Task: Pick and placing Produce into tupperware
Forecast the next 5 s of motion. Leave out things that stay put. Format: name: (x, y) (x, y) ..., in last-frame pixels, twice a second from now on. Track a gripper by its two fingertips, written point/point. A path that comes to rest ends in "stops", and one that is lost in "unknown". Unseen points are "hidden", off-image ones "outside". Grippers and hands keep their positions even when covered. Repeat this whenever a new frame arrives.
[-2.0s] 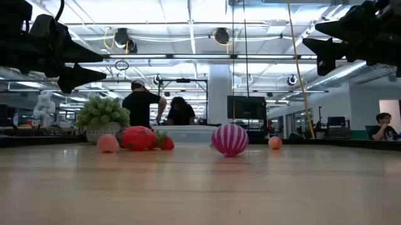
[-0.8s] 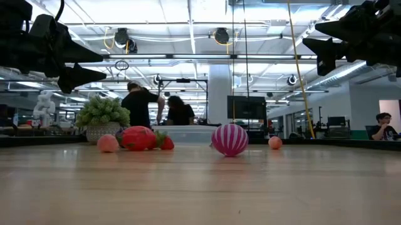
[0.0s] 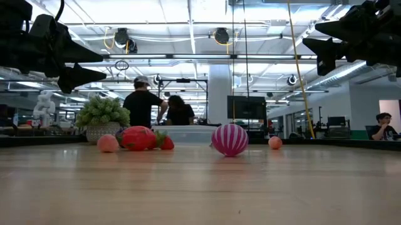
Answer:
robot's left gripper: (107, 77)/(104, 61) (108, 74)/(104, 57) (108, 70)/(106, 47) (101, 10)/outside (98, 1)/outside (99, 8)/outside outside (103, 39)/(112, 36) (109, 65)/(121, 67) (111, 78)/(129, 80) (116, 90)/(136, 88)
robot's right gripper: (317, 35)/(306, 47) (316, 33)/(306, 49) (320, 14)/(308, 29) outside outside outside outside (271, 27)/(269, 28) (279, 55)/(277, 54) (276, 53)/(275, 52) (276, 53)/(274, 52)

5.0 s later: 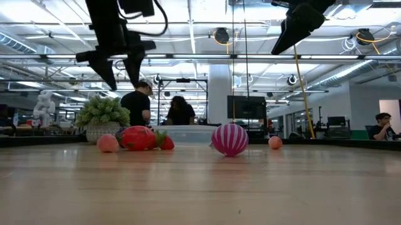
purple toy produce: (124, 137) (124, 137) (124, 137) (124, 137) (124, 137) (124, 137) (124, 137) (124, 131) (124, 121) (150, 97) (184, 93)
robot's left gripper: (116, 90)/(136, 88) (120, 103)/(138, 105) (113, 111)/(132, 114) (116, 120)/(137, 123) (117, 125)/(137, 129) (117, 130)/(138, 134) (114, 139)/(134, 145) (116, 139)/(133, 144) (114, 131)/(130, 135) (159, 88)/(173, 82) (186, 101)/(198, 96)

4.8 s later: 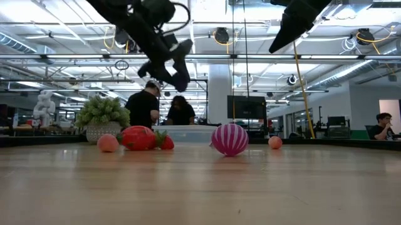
purple toy produce: (180, 81) (191, 112) (190, 117) (189, 122) (187, 128) (190, 134) (194, 135) (198, 135) stops
robot's left gripper: (178, 85)/(191, 80) (190, 115)/(202, 111) (188, 123)/(201, 120) (185, 125)/(198, 123) (184, 131)/(198, 128) (183, 131)/(199, 128) (183, 101)/(199, 95) (145, 102)/(158, 100) (126, 121)/(143, 121) (128, 144)/(144, 146) (133, 147)/(148, 148)

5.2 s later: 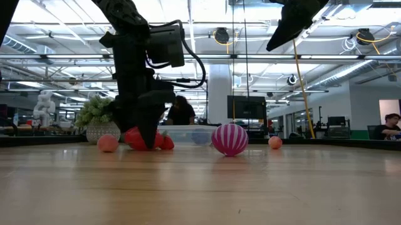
red dragon fruit: (142, 138) (141, 137) (148, 116) (161, 88) (168, 104) (175, 120) (176, 127) (174, 132) (173, 135) stops
robot's left gripper: (134, 146)/(150, 148) (136, 146)/(148, 147) (130, 131)/(142, 132) (163, 87)/(172, 90) (178, 107)/(189, 106) (174, 128)/(184, 129) (172, 132)/(182, 134) (170, 131)/(180, 133) (167, 130)/(180, 134) (159, 99)/(173, 98) (146, 111)/(153, 115)

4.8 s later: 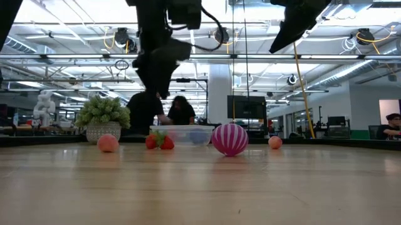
red strawberry: (165, 142) (165, 142) (165, 142) (161, 142) (160, 142) (159, 142) (159, 141) (167, 127) (178, 106) (182, 115) (184, 130)
red strawberry: (152, 141) (152, 141) (152, 141) (148, 141) (145, 141) stops
robot's left gripper: (153, 98)/(163, 99) (161, 123)/(171, 125) (163, 129)/(173, 132) (160, 142)/(168, 148) (150, 140)/(157, 147) (154, 140)/(162, 146) (155, 141)/(160, 146) (165, 129)/(169, 132) (178, 101)/(182, 104) (183, 114)/(189, 115) (180, 128)/(185, 130)

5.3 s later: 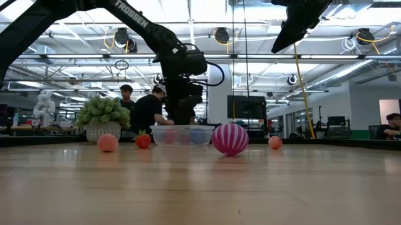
robot's left gripper: (181, 128)/(187, 129) (168, 108)/(175, 109) (142, 95)/(147, 95) (139, 124)/(145, 126) (138, 129)/(146, 132) (134, 130)/(150, 131) (140, 141)/(158, 141) (138, 148)/(156, 148) (138, 148)/(156, 149) (139, 148)/(154, 149) (148, 141)/(159, 141)
robot's right gripper: (277, 46)/(275, 51) (277, 46)/(275, 51) (284, 60)/(281, 63) (278, 55)/(275, 59) stops

